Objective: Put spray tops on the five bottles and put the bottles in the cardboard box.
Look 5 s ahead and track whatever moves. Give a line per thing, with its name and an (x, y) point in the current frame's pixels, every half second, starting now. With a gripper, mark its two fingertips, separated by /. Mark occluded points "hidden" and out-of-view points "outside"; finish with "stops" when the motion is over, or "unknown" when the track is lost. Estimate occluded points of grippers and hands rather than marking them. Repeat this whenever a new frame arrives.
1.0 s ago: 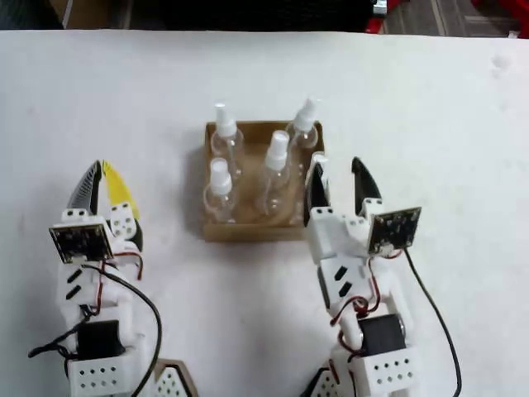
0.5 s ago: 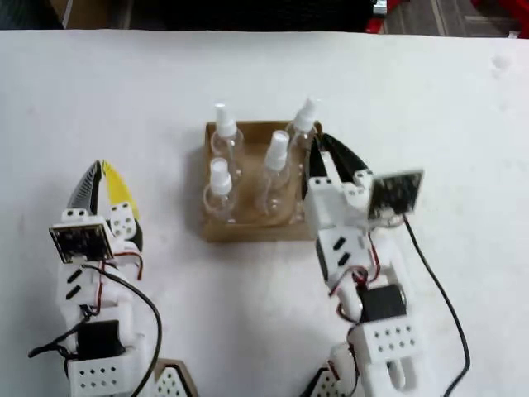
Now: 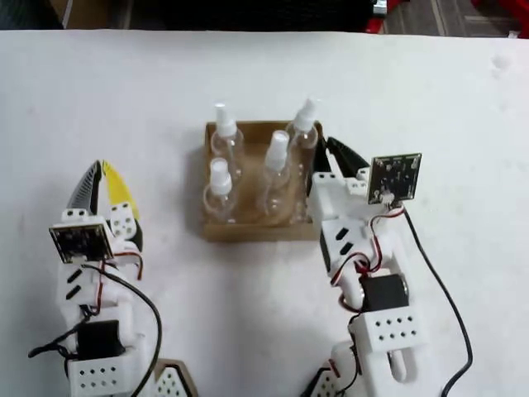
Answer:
left gripper: (98, 160)/(104, 160) (98, 160)/(104, 160) (97, 159)/(102, 159) (88, 149)/(93, 149) (125, 194)/(131, 195) (137, 241)/(143, 242) (132, 251)/(138, 251) (127, 260)/(133, 261) (122, 270)/(128, 270) (126, 270)/(132, 270) (131, 270)/(136, 270)
right gripper: (322, 137)/(329, 136) (325, 144)/(333, 143) (348, 150)/(356, 150) (350, 191)/(358, 191) (323, 220)/(331, 219) (320, 242)/(327, 242) (320, 253)/(328, 253) (321, 264)/(328, 263) (322, 275)/(329, 274) stops

